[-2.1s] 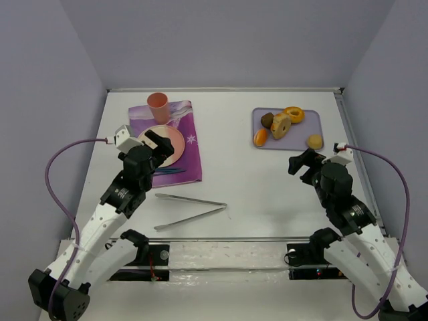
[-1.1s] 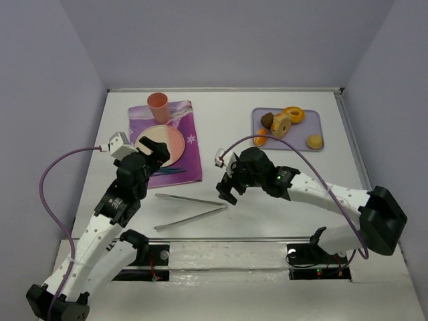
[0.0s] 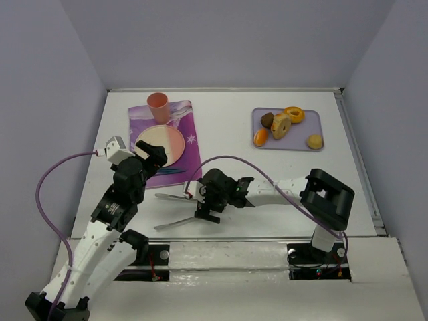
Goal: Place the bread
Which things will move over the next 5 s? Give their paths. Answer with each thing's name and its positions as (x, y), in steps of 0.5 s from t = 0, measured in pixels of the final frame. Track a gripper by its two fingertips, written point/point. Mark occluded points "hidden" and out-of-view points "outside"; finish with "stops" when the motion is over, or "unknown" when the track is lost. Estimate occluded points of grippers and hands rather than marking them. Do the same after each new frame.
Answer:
metal tongs: (191, 209) (191, 209) (192, 207) (228, 159) (255, 160) (263, 157) (264, 153) (249, 151) (213, 150) (184, 151) (169, 149)
small orange bread roll: (261, 137) (261, 137) (261, 137) (261, 137) (261, 137) (261, 137) hidden hidden (187, 133) (165, 139) (148, 143)
robot's right gripper: (204, 220)/(206, 198) (196, 219)/(197, 199) (198, 211)/(198, 207) (219, 165)/(223, 163) (252, 164)/(261, 164) (260, 161)/(271, 162) (261, 155)/(273, 157) (261, 152)/(267, 153) (228, 148)/(234, 146) (175, 158)/(180, 154) (167, 157)/(177, 150)

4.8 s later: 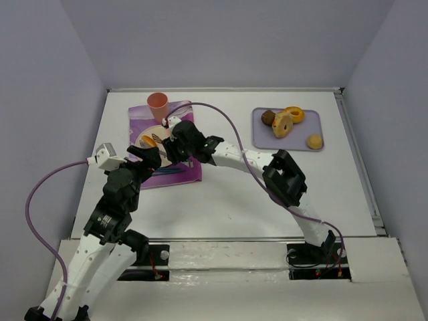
metal tongs: (168, 151) (171, 147) (224, 136) (281, 150) (280, 141) (281, 138) (265, 136) (228, 142) (188, 150) (186, 149) (201, 168)
tan bagel: (282, 124) (282, 124) (282, 124) (282, 124) hidden hidden (245, 108) (211, 121) (169, 137) (169, 141) (169, 142)
robot's right gripper: (168, 158)/(176, 152) (172, 155)/(181, 148) (222, 143)/(235, 140) (274, 154)/(287, 156) (275, 147)/(288, 147) (279, 143)/(283, 142) (276, 135)/(280, 135) (205, 156)/(208, 153) (190, 156)/(195, 150) (185, 160)/(194, 150) (205, 171)/(212, 159)

